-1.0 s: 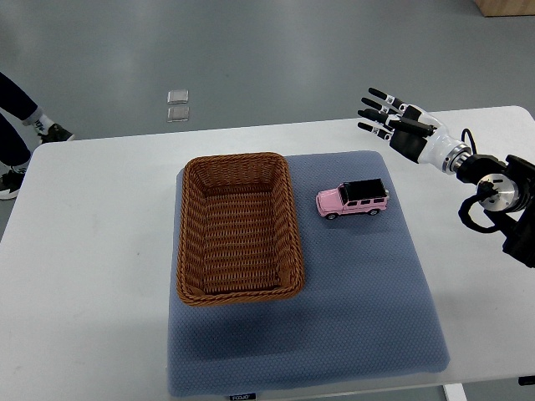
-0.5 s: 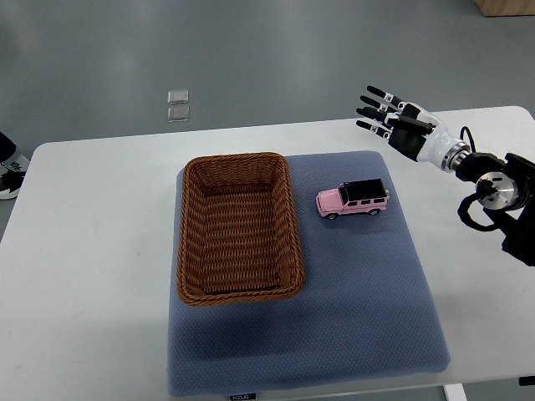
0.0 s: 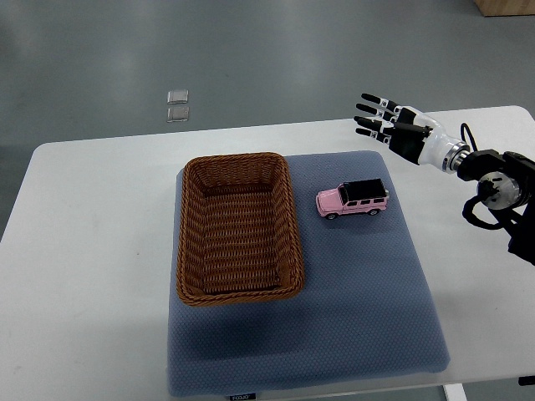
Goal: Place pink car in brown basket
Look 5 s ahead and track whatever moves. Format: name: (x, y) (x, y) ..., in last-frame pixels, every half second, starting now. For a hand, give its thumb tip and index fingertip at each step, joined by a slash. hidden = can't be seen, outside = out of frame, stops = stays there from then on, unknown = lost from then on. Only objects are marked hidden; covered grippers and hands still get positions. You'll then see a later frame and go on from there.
pink toy car: (352, 199) (352, 199) (352, 199) (352, 199) (352, 199) (352, 199) (351, 198) (349, 197) (350, 190) (348, 170) (332, 127)
five-fingered robot hand: (385, 130)/(356, 130) (382, 130)/(354, 128) (382, 155)/(352, 139) (381, 180)/(350, 151) (381, 205)/(348, 162) (378, 212)/(350, 170) (376, 210)/(358, 176) (375, 209)/(356, 176) (377, 202)/(360, 170) (375, 183)/(362, 151) (359, 141)/(346, 105)

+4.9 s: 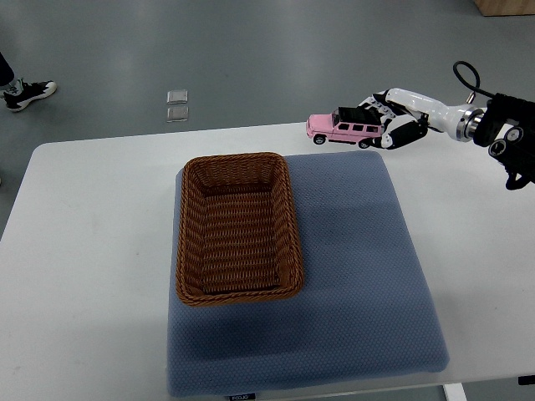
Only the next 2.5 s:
pink toy car: (344, 128) (281, 122) (246, 164) (238, 183) (236, 197) (234, 211)
five-fingered robot hand: (371, 143)/(360, 107) (312, 134)/(292, 99) (281, 171)/(257, 137) (303, 169)/(278, 142) (339, 157)/(313, 138) (374, 145)/(349, 134)

